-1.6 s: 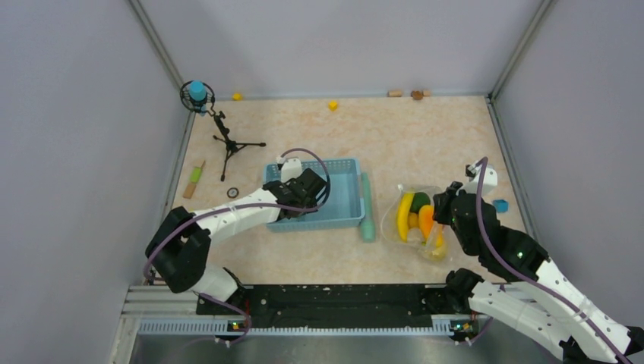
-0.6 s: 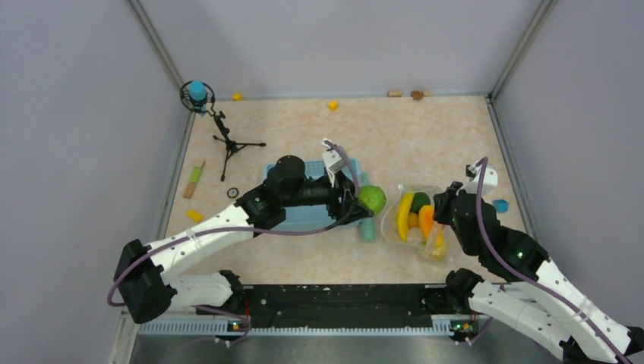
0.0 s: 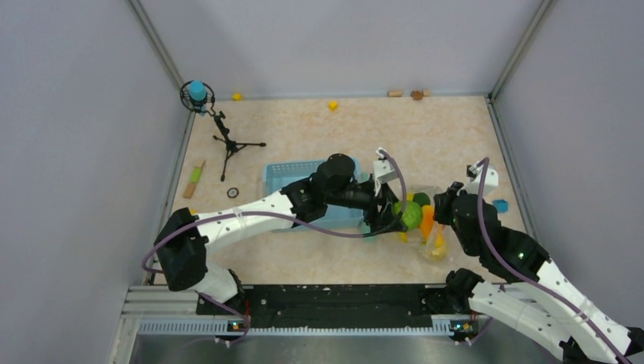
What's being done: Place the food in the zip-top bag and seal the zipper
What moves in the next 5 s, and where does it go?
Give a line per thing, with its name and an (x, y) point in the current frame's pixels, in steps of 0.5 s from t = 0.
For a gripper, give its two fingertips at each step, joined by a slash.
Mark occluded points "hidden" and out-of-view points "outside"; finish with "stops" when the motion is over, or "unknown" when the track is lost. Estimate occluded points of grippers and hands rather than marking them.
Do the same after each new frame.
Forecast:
round green fruit: (408, 215) (406, 218) (404, 221) (389, 239) (374, 251) (368, 252) (368, 253) (368, 253) (373, 255) (377, 254) (383, 238)
clear dotted zip-top bag with food: (417, 222) (418, 222) (420, 222) (404, 231) (391, 237) (388, 238) (387, 238) (387, 238) (390, 239) (393, 238) (395, 227)
robot's left gripper: (402, 207)/(407, 228) (407, 206)/(418, 228) (401, 209)/(411, 235) (340, 194)/(356, 222) (349, 207)/(356, 239) (356, 209)/(359, 241) (330, 198)/(339, 229) (357, 207)/(352, 238) (362, 220)/(357, 233) (361, 225)/(361, 225) (370, 196)/(370, 196)
robot's right gripper: (436, 194)/(436, 194) (436, 194)/(436, 194) (436, 195)/(436, 195) (424, 197)/(424, 197) (387, 208)/(387, 208) (382, 213)/(382, 213) (384, 215)/(384, 215) (383, 215)/(383, 215) (382, 214)/(382, 214) (385, 211)/(385, 211) (398, 208)/(419, 207)

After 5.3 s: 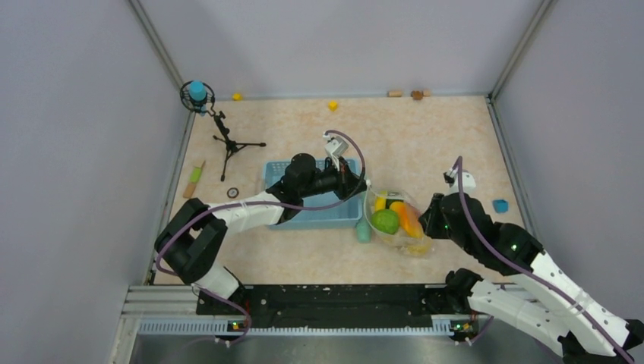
round green fruit: (385, 222) (394, 216) (386, 217) (374, 219) (362, 222) (372, 220) (378, 220) stops
clear dotted zip-top bag with food: (399, 221) (402, 215) (395, 217) (385, 220) (375, 223) (379, 219) (381, 216) (381, 217) (381, 218) stops
robot's left gripper: (370, 184)/(370, 184) (368, 195)/(368, 195) (370, 248)/(370, 248) (365, 257)/(365, 257) (334, 214)/(334, 214) (316, 203)/(338, 211) (338, 206)/(356, 228) (356, 198)/(369, 217) (367, 203)/(372, 212) (371, 209)/(371, 209) (366, 206)/(366, 206)
robot's right gripper: (420, 217)/(423, 217) (436, 186)/(436, 186) (409, 190)/(409, 190) (409, 205)/(409, 205) (398, 186)/(398, 186) (401, 170)/(401, 170) (401, 171)/(401, 171) (400, 173)/(400, 173) (401, 175)/(401, 175) (395, 176)/(405, 176) (367, 198)/(382, 170)

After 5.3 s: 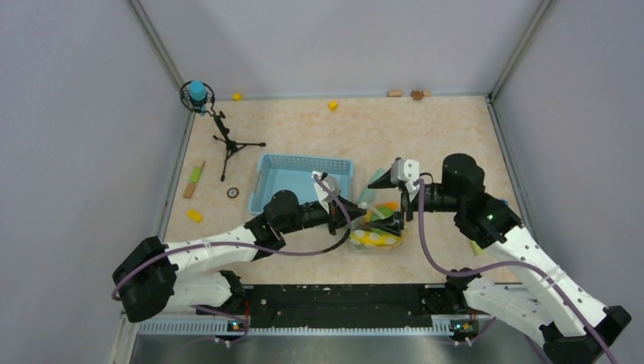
round green fruit: (382, 222) (382, 228) (381, 228) (380, 227) (374, 227) (368, 226) (361, 223) (346, 218) (330, 211) (325, 206) (323, 203)
clear dotted zip-top bag with food: (379, 224) (378, 229) (377, 229) (377, 229) (371, 232) (365, 234) (360, 233) (345, 230) (331, 225) (327, 218) (328, 215)
robot's left gripper: (366, 210)/(366, 210) (366, 218)/(366, 218) (364, 218)/(364, 218) (364, 217)/(364, 217) (355, 218)/(355, 218) (342, 218)/(342, 218) (332, 214)/(332, 214) (310, 203)/(310, 203) (294, 194)/(294, 194) (286, 190)/(286, 190) (284, 189)/(284, 189)
robot's right gripper: (366, 222)/(368, 188) (361, 222)/(360, 200) (356, 218)/(356, 209) (357, 215)/(357, 215) (352, 215)/(352, 215) (361, 212)/(361, 212) (365, 207)/(365, 207) (366, 202)/(366, 202) (365, 198)/(365, 198) (368, 191)/(368, 191) (378, 183)/(378, 183)

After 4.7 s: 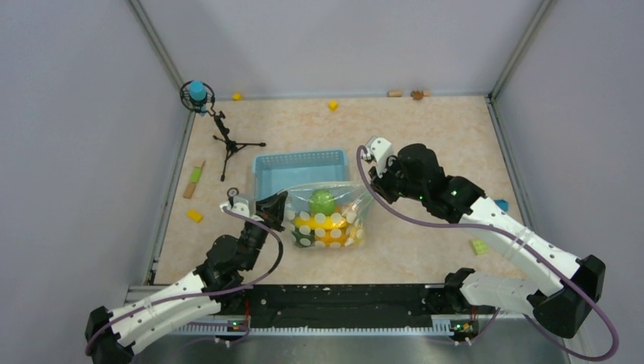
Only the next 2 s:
round green fruit: (323, 203) (323, 203) (327, 205) (333, 206) (327, 227)
clear dotted zip-top bag with food: (327, 215) (328, 215) (327, 218) (330, 219) (328, 236)
robot's left gripper: (284, 190)/(284, 190) (285, 190)/(285, 190) (291, 191)/(291, 191) (282, 184)/(302, 188) (276, 181)/(298, 184)
robot's right gripper: (373, 184)/(373, 184) (379, 182)/(379, 182) (368, 192)/(392, 176) (394, 171)/(424, 175) (400, 166)/(431, 171)

